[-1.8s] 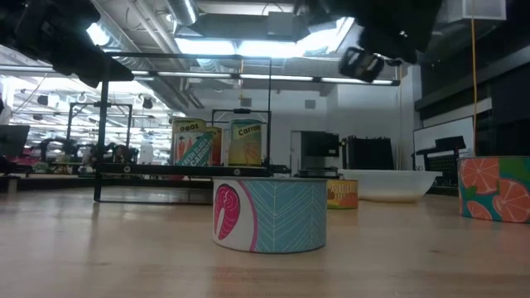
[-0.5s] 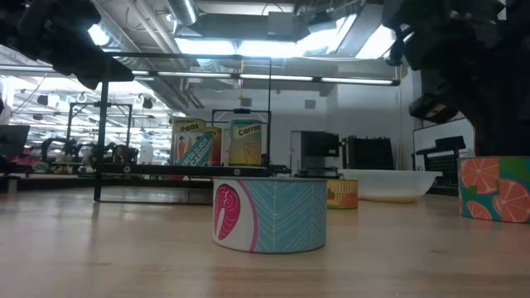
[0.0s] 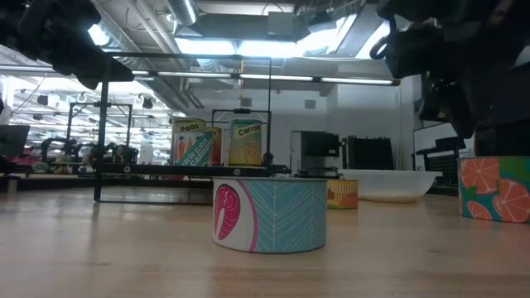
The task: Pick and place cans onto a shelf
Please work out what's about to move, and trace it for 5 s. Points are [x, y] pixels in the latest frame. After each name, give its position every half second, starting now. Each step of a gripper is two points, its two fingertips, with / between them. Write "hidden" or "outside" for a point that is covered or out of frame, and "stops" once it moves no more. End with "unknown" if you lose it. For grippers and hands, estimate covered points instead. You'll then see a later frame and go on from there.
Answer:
teal oranges can: [502, 190] [502, 190] [496, 189] [485, 188] [464, 187] [432, 165] [425, 167] [434, 181] [439, 187] stops
robot's right gripper: [482, 118]/[467, 137] [471, 116]/[469, 136] [470, 153]/[475, 166] [460, 162]/[462, 174] [462, 168]/[462, 169] [472, 134]/[469, 135] [473, 157]/[470, 157] [474, 158]/[458, 159] [468, 149]/[450, 153] [390, 92]/[386, 101] [396, 125]/[398, 132]

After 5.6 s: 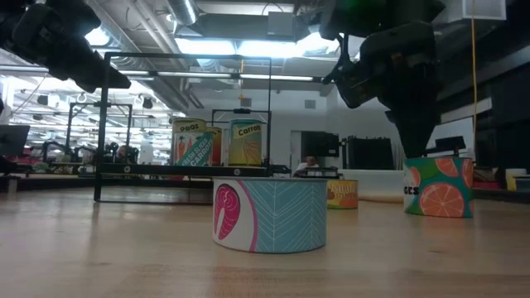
teal oranges can: [439, 187] [439, 187] [440, 187] [439, 187] [437, 187] [440, 187] [434, 186] [425, 177] [378, 131] [303, 113] [253, 109]
robot's right gripper: [413, 158]/[415, 163] [422, 154]/[423, 160] [435, 148]/[433, 156] [418, 154]/[417, 160] [423, 157]/[423, 162] [434, 162]/[433, 165] [434, 164]/[433, 164] [451, 157]/[451, 157] [389, 98]/[389, 98] [318, 96]/[318, 96] [269, 102]/[269, 102]

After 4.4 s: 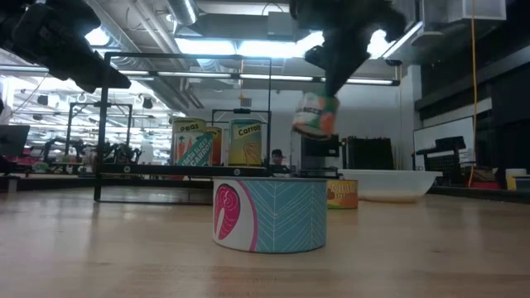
teal oranges can: [316, 116] [254, 103] [246, 135] [244, 143] [243, 144] [243, 144] [245, 151] stops
robot's left gripper: [129, 84]/[127, 81] [129, 84]/[127, 81] [129, 84]/[127, 81] [129, 84]/[127, 81] [129, 84]/[127, 81] [129, 84]/[127, 81] [129, 84]/[127, 81] [129, 84]/[127, 81] [138, 58]/[136, 54] outside outside
robot's right gripper: [330, 96]/[330, 96] [273, 92]/[273, 92] [263, 128]/[263, 128] [262, 136]/[262, 136] [260, 135]/[258, 134] [260, 136]/[258, 135] [258, 134]/[253, 132] [265, 111]/[260, 109] [314, 89]/[310, 91] [346, 71]/[342, 75] [388, 78]/[382, 82]

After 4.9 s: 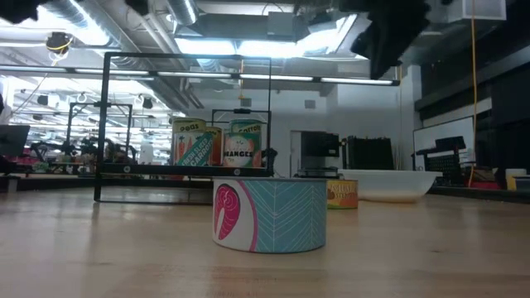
blue and pink salmon can: [269, 214] [269, 214] [269, 214] [268, 214] [267, 213] [263, 211] [255, 206] [290, 136] [323, 22] hidden hidden
robot's left gripper: outside outside outside [245, 107]/[199, 116] [235, 192]/[198, 214] [231, 194]/[204, 210] [220, 199]/[218, 200] [271, 140]/[271, 140] outside outside outside
robot's right gripper: [379, 75]/[374, 79] [399, 101]/[393, 104] [387, 122]/[384, 126] [370, 116]/[368, 120] [362, 111]/[361, 115] stops

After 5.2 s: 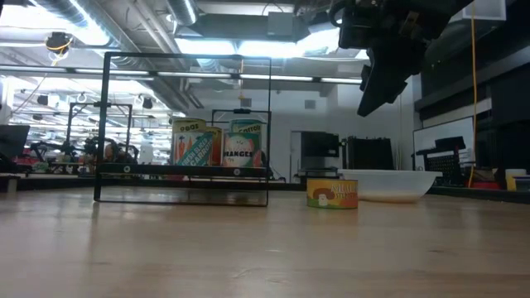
blue and pink salmon can: hidden [159, 30] [168, 91] [175, 100] [180, 108] [180, 113] [181, 113] [174, 117] [168, 133] [167, 145] [169, 150]
teal and white sliced carrots can: [193, 151] [193, 151] [193, 151] [193, 151] [192, 151] [189, 150] [168, 149] [134, 162] [121, 173] stops
robot's left gripper: outside [166, 24]/[166, 24] [175, 79]/[175, 79] [174, 102]/[174, 102] [191, 94]/[191, 94] [192, 99]/[192, 99] [193, 98]/[193, 98] [182, 106]/[182, 106] [179, 125]/[179, 124] [177, 133]/[179, 131] [178, 131]/[179, 129]
robot's right gripper: [362, 111]/[361, 115] [362, 110]/[360, 115] [359, 108]/[357, 113] [355, 105]/[353, 110] [354, 105]/[352, 110] [354, 105]/[352, 110] [354, 104]/[352, 109] [354, 105]/[352, 109] [351, 103]/[349, 107] stops

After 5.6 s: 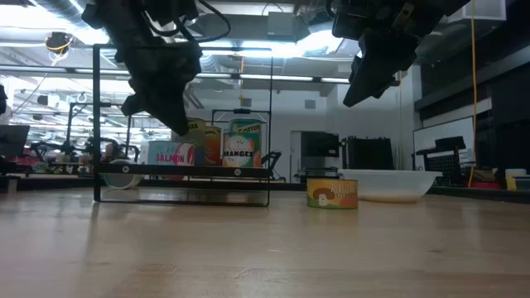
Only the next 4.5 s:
yellow mushroom can: [332, 194] [332, 194] [332, 194] [332, 194] [332, 194] [332, 194] [332, 194] [332, 194] [330, 192] [323, 185]
robot's left gripper: [184, 134]/[185, 133] [187, 141]/[187, 141] [183, 153]/[183, 153] [185, 144]/[185, 144] [179, 85]/[179, 85] [168, 62]/[169, 58] stops
robot's right gripper: [348, 100]/[346, 105] [348, 100]/[346, 105] [348, 100]/[346, 105] [347, 99]/[344, 104] [346, 98]/[343, 103] [344, 93]/[339, 104] [355, 138]/[342, 142] [349, 187]/[337, 184] [346, 193]/[340, 191] [319, 167]/[319, 167]

